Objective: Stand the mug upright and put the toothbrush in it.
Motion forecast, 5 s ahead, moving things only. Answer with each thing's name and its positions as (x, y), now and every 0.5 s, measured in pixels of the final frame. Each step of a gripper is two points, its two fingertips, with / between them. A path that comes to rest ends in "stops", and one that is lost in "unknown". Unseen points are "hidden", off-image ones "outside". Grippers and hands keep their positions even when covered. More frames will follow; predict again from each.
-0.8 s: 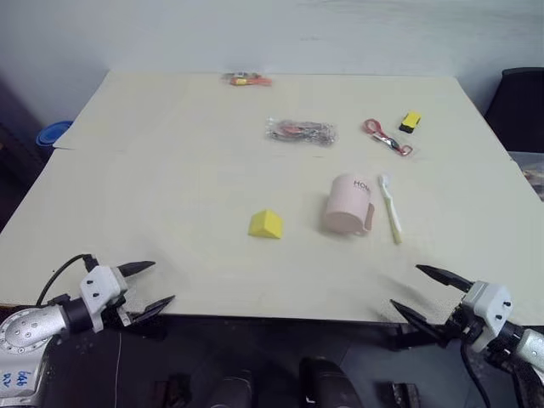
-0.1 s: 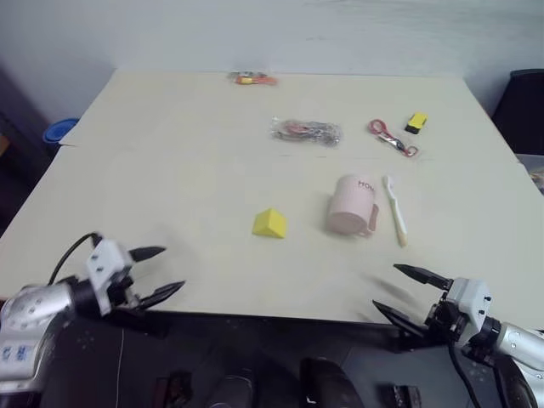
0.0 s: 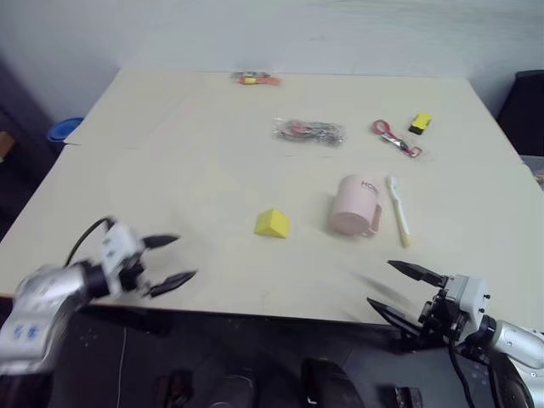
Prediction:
yellow wedge block: (272, 224) (274, 218) (277, 213) (163, 205) (89, 223) (95, 244) (104, 253) stops
pink mug: (356, 205) (353, 203) (350, 202) (346, 201) (347, 202) (346, 202) (341, 201) (344, 199) (335, 198) (329, 196) (326, 195)
white toothbrush: (400, 211) (396, 208) (393, 205) (388, 204) (389, 206) (387, 206) (382, 204) (388, 203) (377, 202) (373, 202) (371, 202)
left gripper: (180, 237)/(197, 271) (220, 228)/(231, 249) (260, 219)/(265, 226) (158, 215)/(164, 218) (68, 227)/(90, 231) (104, 230)/(130, 247) (184, 221)/(200, 258) (189, 227)/(207, 264) (188, 228)/(208, 265) (191, 229)/(211, 264) (194, 230)/(215, 264)
right gripper: (388, 261)/(366, 298) (386, 258)/(361, 296) (384, 256)/(356, 294) (362, 248)/(339, 291) (362, 246)/(343, 291) (388, 239)/(366, 269) (418, 222)/(388, 231) (378, 207)/(368, 211) (358, 205)/(353, 208) (349, 206)/(345, 209) (343, 207)/(339, 211)

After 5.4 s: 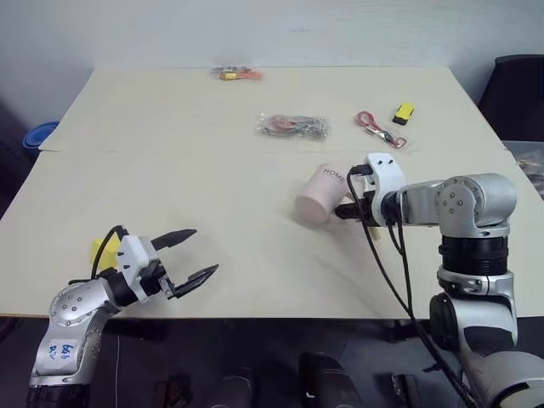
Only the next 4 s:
yellow wedge block: (105, 252) (100, 254) (94, 258) (100, 256) (108, 252) (112, 248) (112, 248) (107, 250) (102, 253)
pink mug: (323, 194) (309, 171) (277, 184) (275, 206) (286, 215) (288, 216) (289, 215) (284, 216) (278, 216)
white toothbrush: (370, 202) (365, 202) (361, 201) (364, 202) (371, 203) (374, 204) (374, 204) (329, 139) (277, 158)
left gripper: (197, 230)/(218, 264) (189, 228)/(211, 261) (184, 226)/(207, 258) (189, 226)/(208, 259) (194, 226)/(209, 262) (207, 221)/(222, 258) (211, 224)/(226, 262) (215, 218)/(230, 255) (213, 210)/(229, 247)
right gripper: (338, 208)/(334, 212) (332, 170)/(327, 175) (303, 163)/(298, 167) (367, 204)/(351, 218) (463, 240)/(432, 265) (392, 222)/(380, 228) (377, 213)/(372, 216) (334, 166)/(326, 171) (301, 157)/(289, 181)

